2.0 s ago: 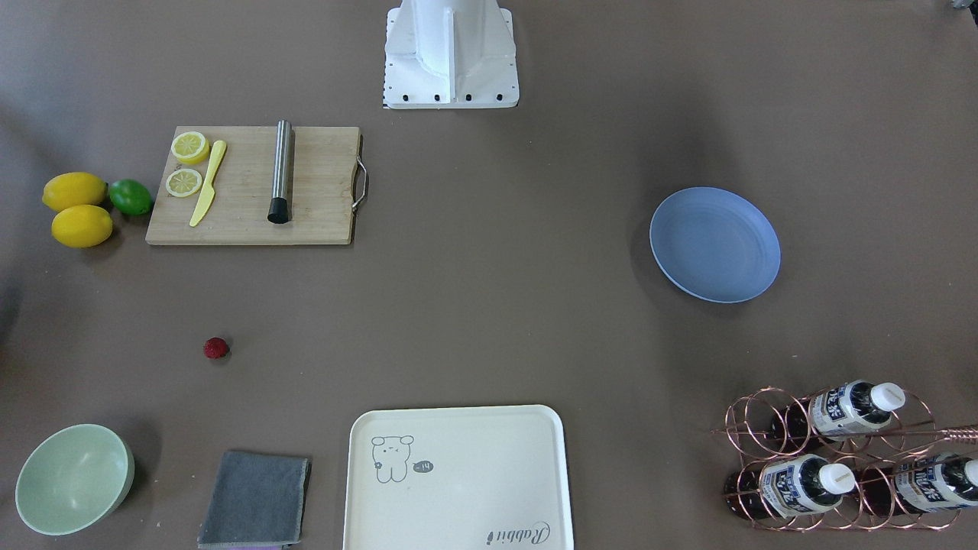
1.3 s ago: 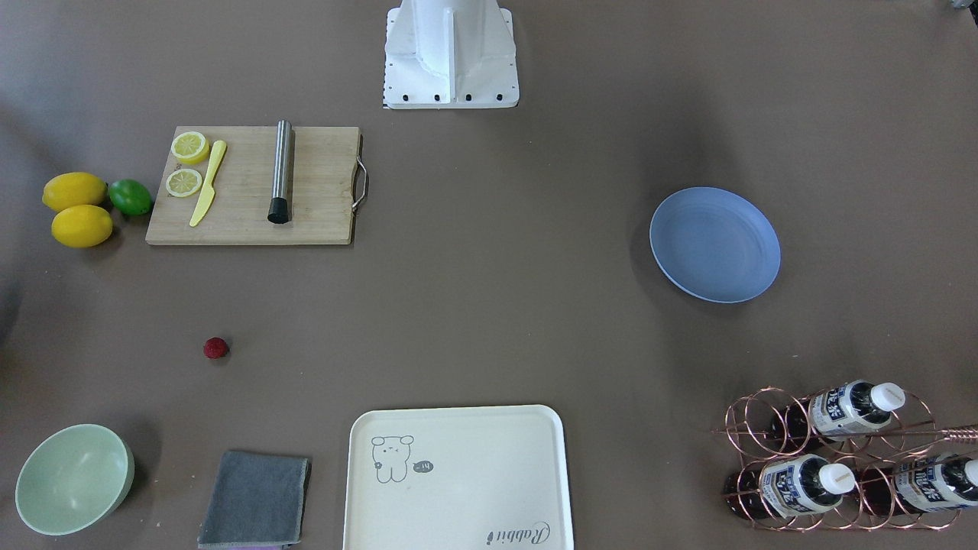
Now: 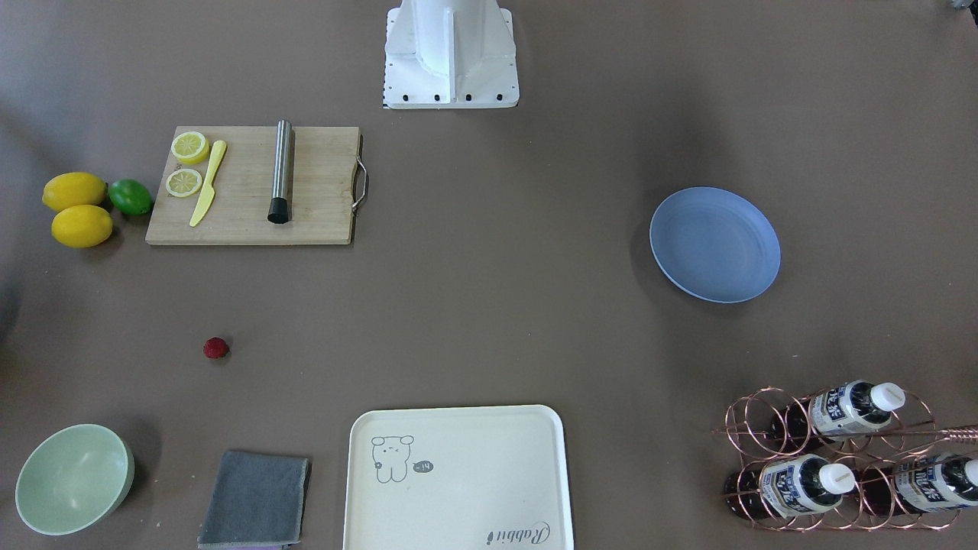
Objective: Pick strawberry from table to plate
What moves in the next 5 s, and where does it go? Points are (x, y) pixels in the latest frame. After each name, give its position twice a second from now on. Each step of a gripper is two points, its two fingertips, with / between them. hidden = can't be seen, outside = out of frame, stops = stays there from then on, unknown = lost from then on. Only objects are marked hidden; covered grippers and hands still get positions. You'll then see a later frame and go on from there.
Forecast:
robot's left gripper: outside outside outside outside outside outside outside outside outside/(941, 176) (919, 221)/(871, 197) (840, 249)/(794, 231)

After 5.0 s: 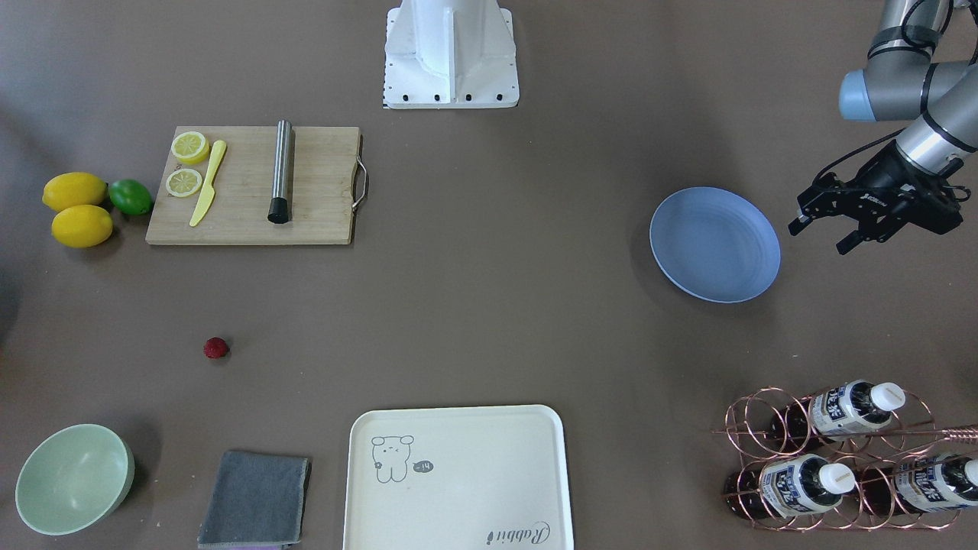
blue plate: (715, 244) (715, 244) (706, 251) (692, 261) (677, 271) (613, 270) (536, 265) (460, 261) (440, 256) stops
robot's left gripper: (837, 251)/(792, 233) (804, 263)/(760, 246) (787, 262)/(756, 249) (765, 251)/(764, 251) (756, 276)/(755, 275) (649, 278)/(647, 278) (518, 238)/(517, 238) (506, 260)/(504, 260) (505, 257)/(504, 257) (543, 255)/(508, 248) (573, 260)/(523, 250)
robot's right gripper: outside outside outside outside outside outside (87, 327)/(28, 320) (147, 344)/(89, 336) (161, 345)/(103, 336) (159, 343)/(102, 334) (188, 334)/(132, 326)

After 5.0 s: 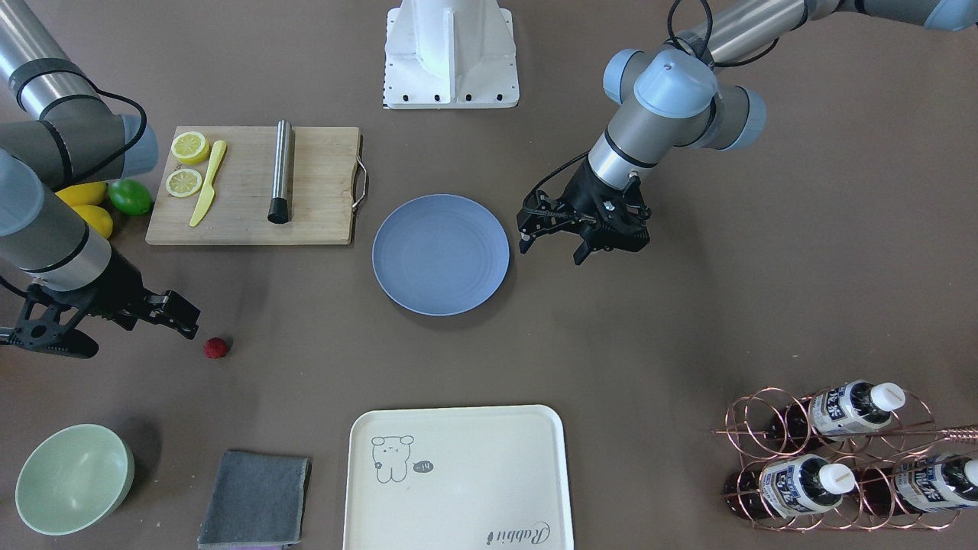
red strawberry: (215, 348) (215, 348) (215, 348) (215, 348) (224, 347) (238, 345) (341, 282) (410, 254) (437, 255) (446, 258) (449, 256)
robot's left gripper: (574, 261)/(524, 250) (604, 267)/(551, 251) (622, 276)/(568, 257) (644, 287)/(587, 267) (658, 293)/(599, 275) (704, 303)/(642, 284) (816, 310)/(750, 288) (923, 277)/(859, 258) (945, 271)/(882, 254) (950, 272)/(887, 256) (955, 272)/(892, 256)
robot's right gripper: (191, 333)/(135, 325) (217, 339)/(161, 333) (224, 349)/(173, 344) (230, 348)/(186, 344) (221, 352)/(203, 350) (246, 347)/(227, 345) (355, 281)/(336, 280) (428, 244)/(409, 244) (448, 260)/(430, 260) stops

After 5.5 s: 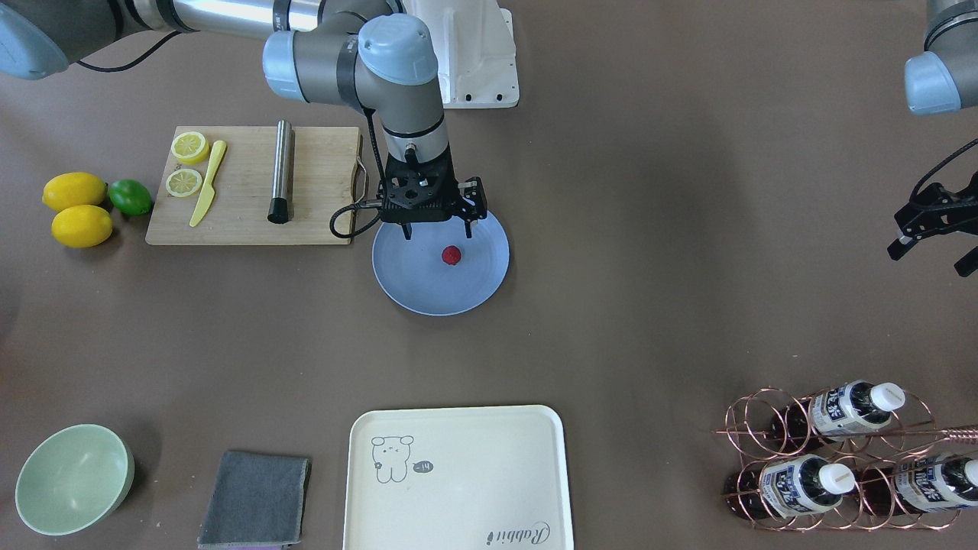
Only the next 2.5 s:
robot's left gripper: (958, 271)/(894, 256) outside/(961, 250) outside outside outside outside
robot's right gripper: (467, 238)/(412, 239) (332, 218)/(266, 217) (77, 231)/(2, 231) outside outside outside

